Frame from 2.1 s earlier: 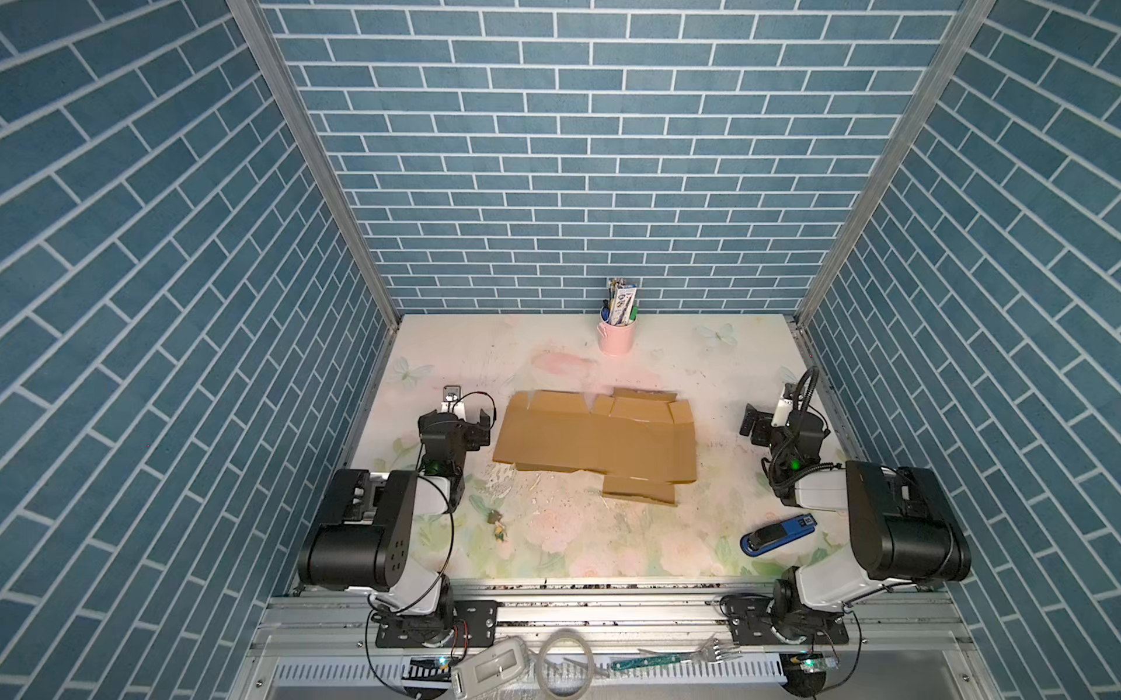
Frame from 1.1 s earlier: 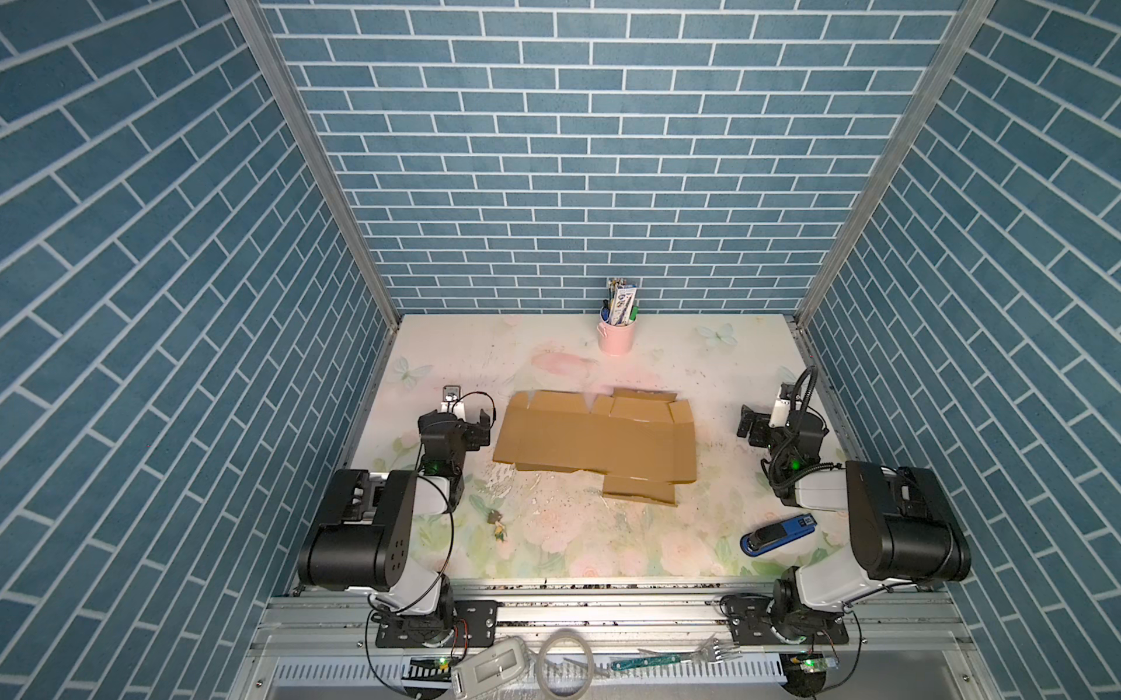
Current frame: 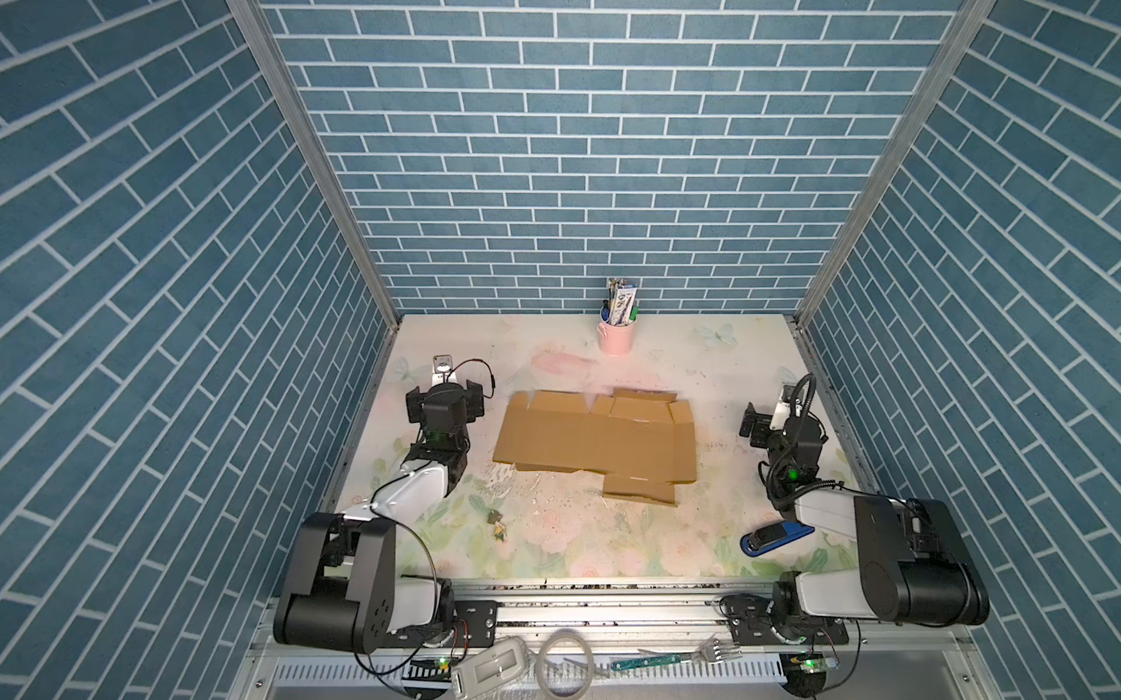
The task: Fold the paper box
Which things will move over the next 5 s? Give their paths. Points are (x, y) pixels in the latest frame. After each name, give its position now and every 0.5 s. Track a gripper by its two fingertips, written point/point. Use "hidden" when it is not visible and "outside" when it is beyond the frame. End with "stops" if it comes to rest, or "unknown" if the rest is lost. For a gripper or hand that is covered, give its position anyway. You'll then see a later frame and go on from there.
brown cardboard box blank: (603, 439) (603, 439) (603, 439) (603, 439) (603, 439) (607, 437) (624, 427) (635, 434) stops
robot's left gripper: (420, 388)/(466, 383) (433, 377)/(480, 370) (503, 381)/(548, 387) (517, 383)/(560, 392) (518, 383)/(561, 393) (524, 384)/(566, 397) (532, 383)/(574, 401) (562, 366)/(601, 387) (611, 356)/(638, 385) (630, 359)/(643, 373) (637, 360)/(642, 366)
robot's right gripper: (751, 405)/(795, 412) (758, 387)/(802, 400) (709, 410)/(736, 425) (691, 430)/(711, 443) (682, 436)/(694, 445) (682, 437)/(683, 437) (693, 402)/(693, 403) (702, 391)/(702, 391) (696, 381)/(696, 381) stops

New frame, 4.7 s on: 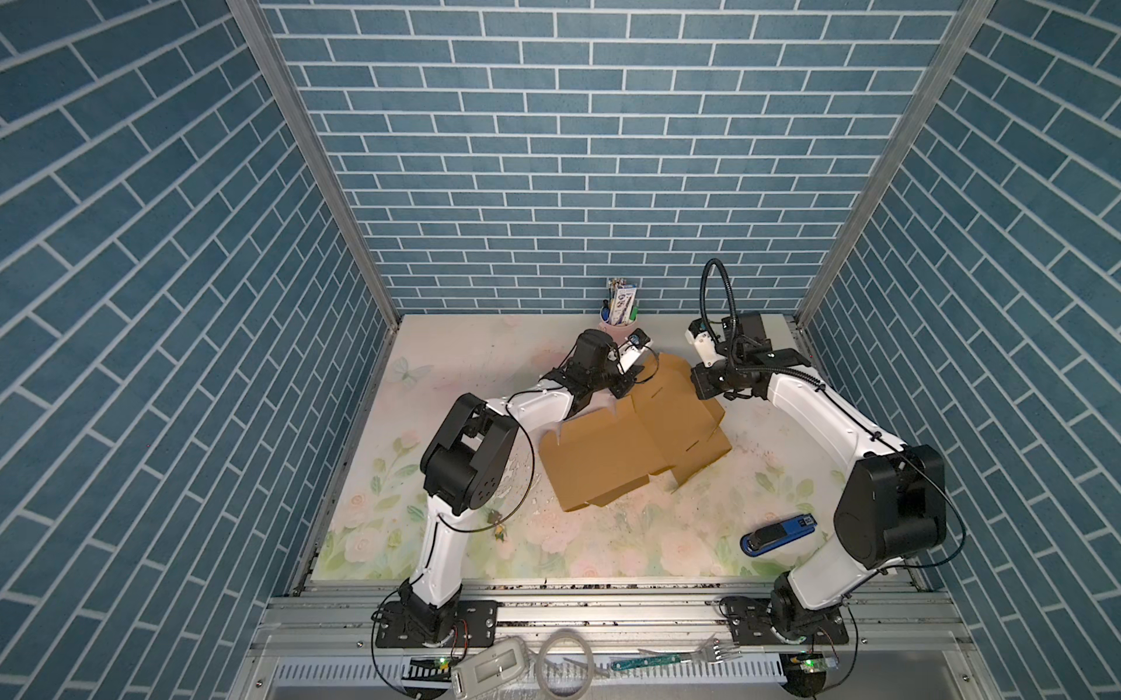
brown cardboard box blank: (638, 434) (638, 420) (636, 429) (636, 430) (636, 430) (639, 433) (645, 438) (653, 453) stops
robot's left gripper: (636, 359)/(643, 368) (638, 361)/(640, 364) (631, 362)/(631, 362) (640, 346)/(654, 361) (648, 374)/(658, 390) (655, 367)/(656, 368) (646, 372)/(646, 373) (626, 377)/(626, 378) (616, 391)/(616, 391) stops
robot's right gripper: (692, 379)/(692, 379) (692, 367)/(692, 367) (682, 360)/(692, 357) (695, 381)/(707, 379) (713, 410)/(726, 412) (707, 420)/(719, 422) (716, 416)/(729, 419) (715, 408)/(729, 410) (694, 407)/(709, 407) stops

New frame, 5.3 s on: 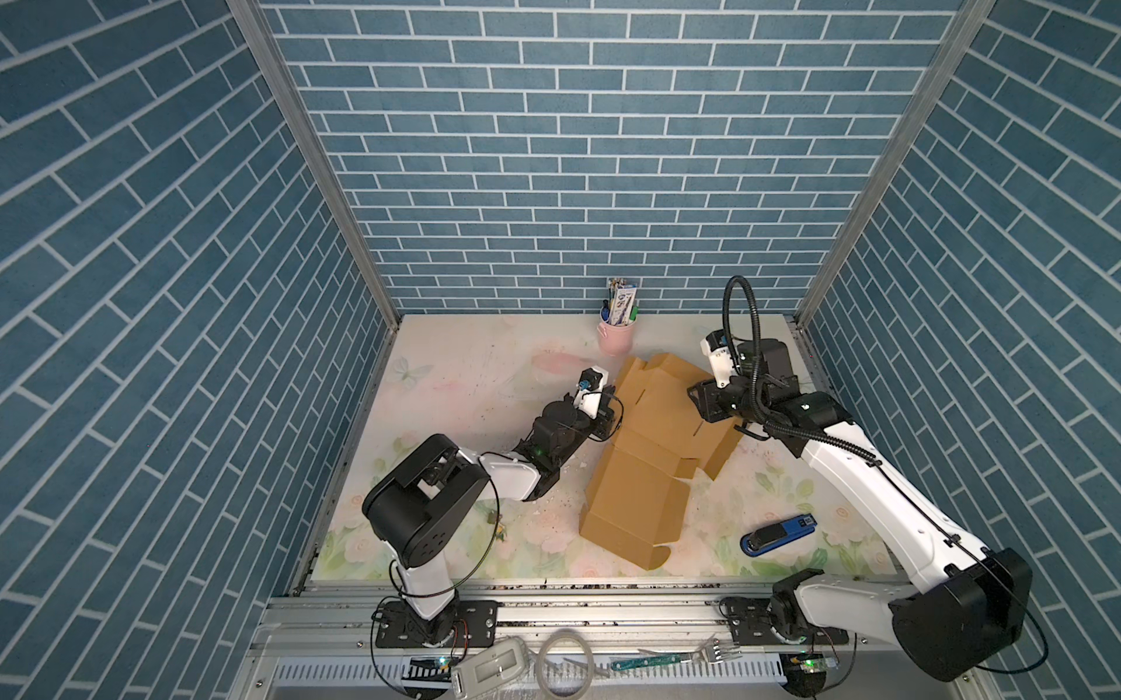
brown cardboard box blank: (660, 453) (662, 448) (662, 450) (662, 450) (662, 450) (658, 452) (649, 449) (647, 441) (645, 422) stops
robot's left gripper: (613, 388)/(614, 388) (613, 385)/(614, 386) (613, 387)/(614, 387) (615, 386)/(615, 386) (617, 386)/(617, 386) (618, 387)/(618, 387) (618, 389)/(619, 389) (617, 390)/(618, 390) (606, 385)/(619, 391) (611, 372)/(624, 379) (621, 366)/(632, 372)
robot's right gripper: (689, 392)/(707, 386) (724, 387)/(747, 390) (716, 380)/(736, 382) (695, 366)/(714, 355) (689, 379)/(702, 366) (690, 386)/(695, 380) (685, 377)/(686, 375) (682, 370)/(683, 368) (681, 364)/(682, 362) (676, 367)/(678, 365) (673, 368)/(674, 365)

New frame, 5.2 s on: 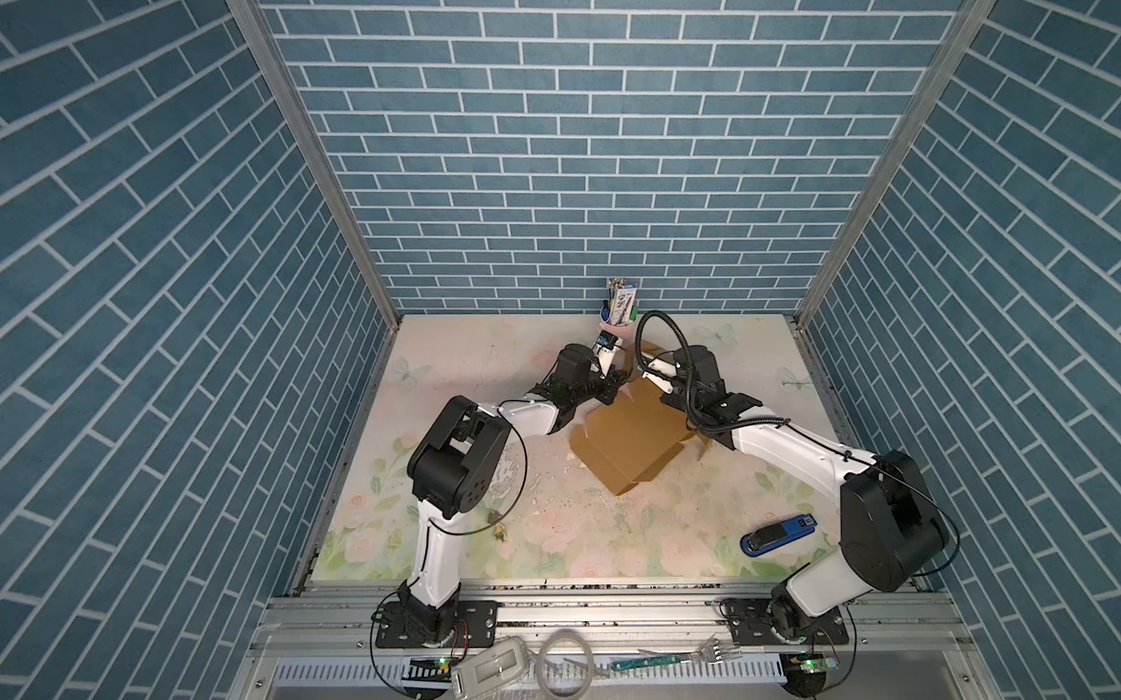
robot's left gripper: (614, 367)/(625, 373) (624, 357)/(631, 361) (629, 362)/(629, 362) (628, 358)/(628, 358) (629, 361)/(629, 361) (628, 354)/(628, 354) (628, 347)/(628, 347) (618, 369)/(618, 369) (613, 379)/(613, 379) stops
robot's right gripper: (672, 369)/(674, 367) (671, 370)/(672, 367) (671, 369)/(672, 367) (672, 369)/(674, 367) (674, 369)/(675, 366) (674, 367)/(676, 365) (673, 362)/(675, 359) (671, 364)/(672, 361) (656, 374)/(658, 370) (653, 380)/(656, 374) (647, 390)/(656, 372)

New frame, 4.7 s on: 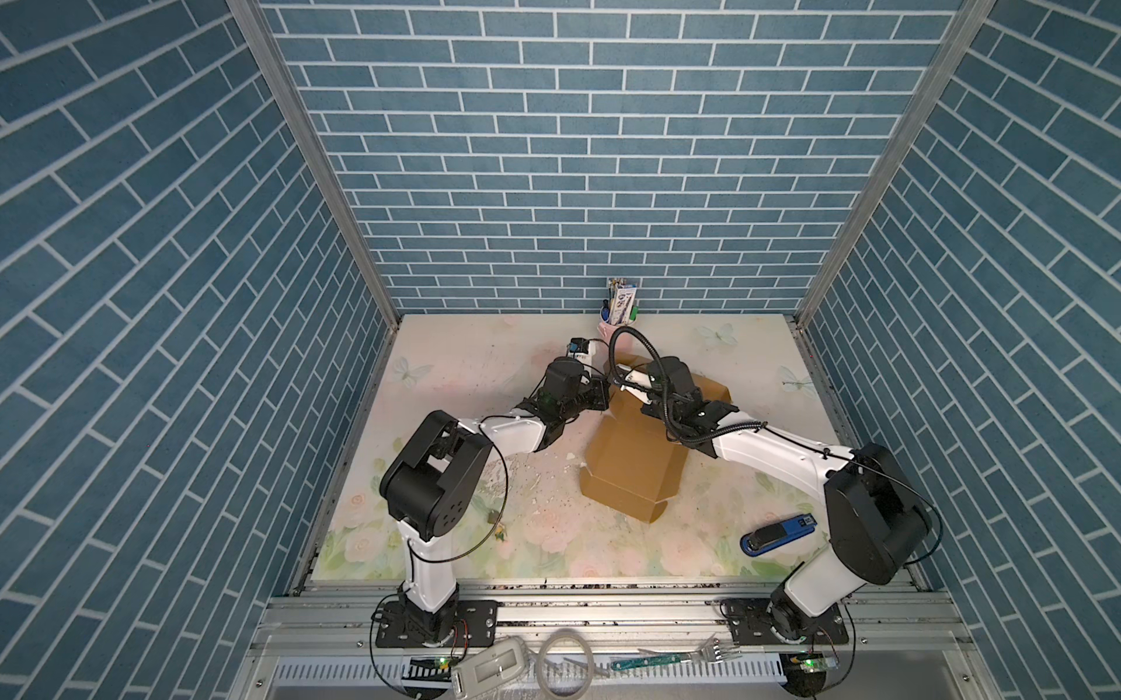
robot's right gripper: (652, 382)/(656, 373) (646, 392)/(658, 372) (646, 378)/(667, 362) (659, 347)/(685, 347) (685, 341)/(699, 360) (672, 356)/(678, 379) (674, 359)/(676, 381) (672, 363)/(672, 376) (671, 366)/(671, 366) stops

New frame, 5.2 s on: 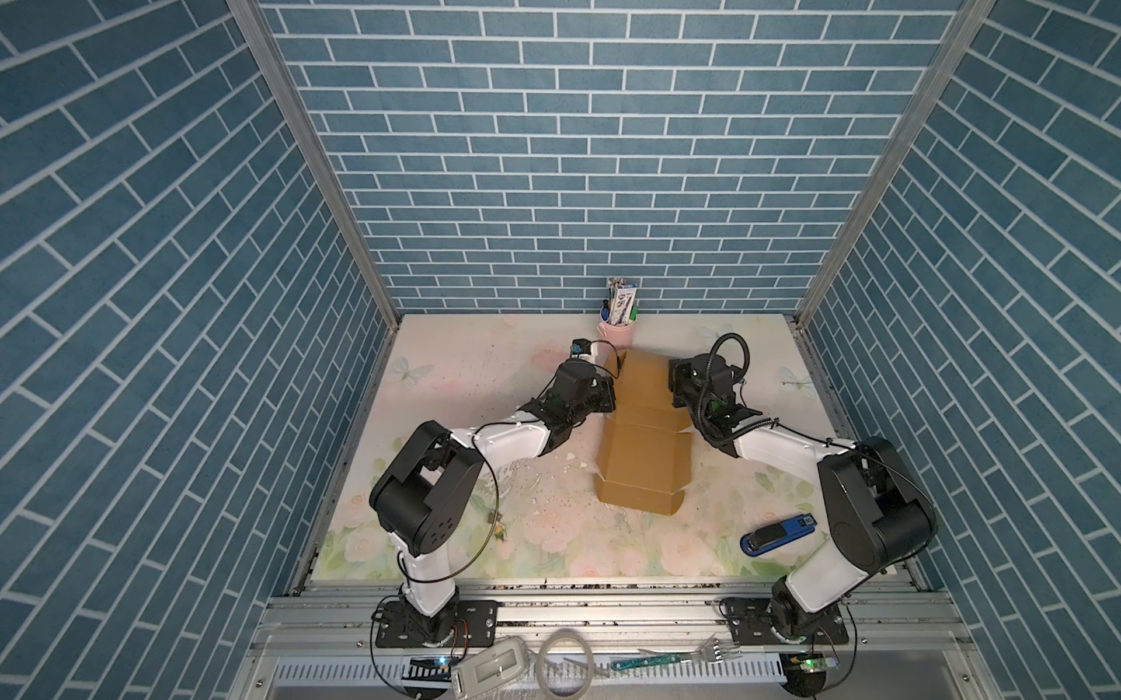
robot's left gripper: (611, 382)/(612, 382) (616, 374)/(616, 374) (612, 390)/(613, 390) (613, 388)/(613, 388) (617, 394)/(619, 394) (631, 406)/(639, 407) (609, 393)/(622, 399) (574, 408)/(587, 411) (595, 401)/(606, 406) stops

